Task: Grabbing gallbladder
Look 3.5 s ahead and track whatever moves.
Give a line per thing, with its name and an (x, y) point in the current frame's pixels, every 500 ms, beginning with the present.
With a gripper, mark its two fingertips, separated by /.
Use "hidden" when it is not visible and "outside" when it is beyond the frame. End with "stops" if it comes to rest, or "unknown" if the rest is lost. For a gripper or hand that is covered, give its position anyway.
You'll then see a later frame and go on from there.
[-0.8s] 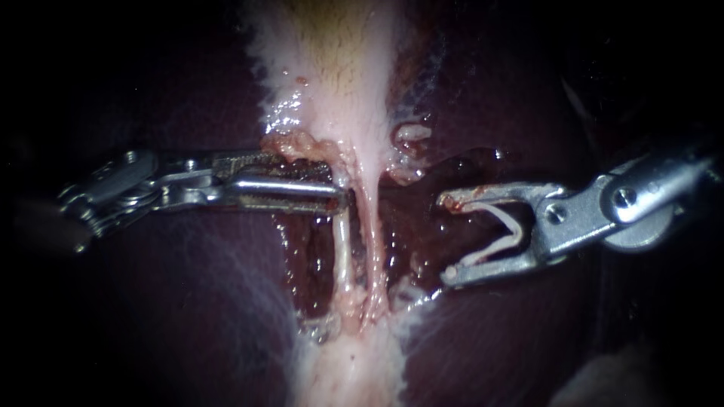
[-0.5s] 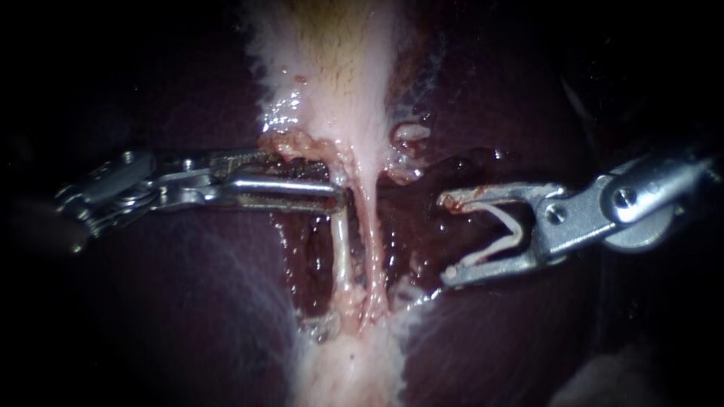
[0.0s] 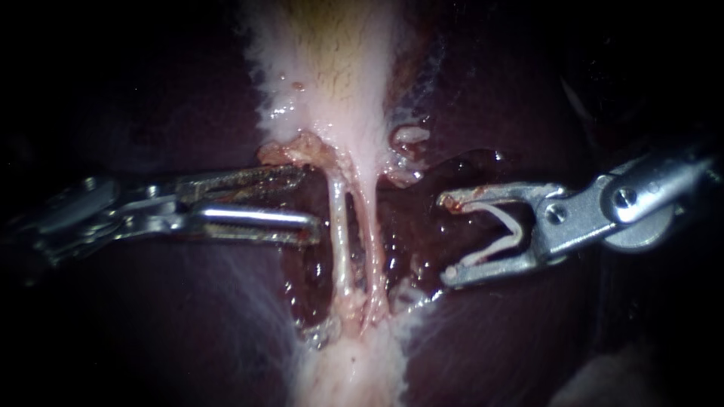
gallbladder: (328, 81) (329, 81) (329, 81) (329, 81) (327, 79) (322, 74) (317, 69) (313, 66)
left gripper: (303, 175)/(321, 231) (271, 149)/(284, 219) (281, 138)/(290, 202) (301, 131)/(306, 183) (306, 124)/(308, 166) (288, 119)/(290, 150) (270, 113)/(272, 135) (259, 110)/(261, 125)

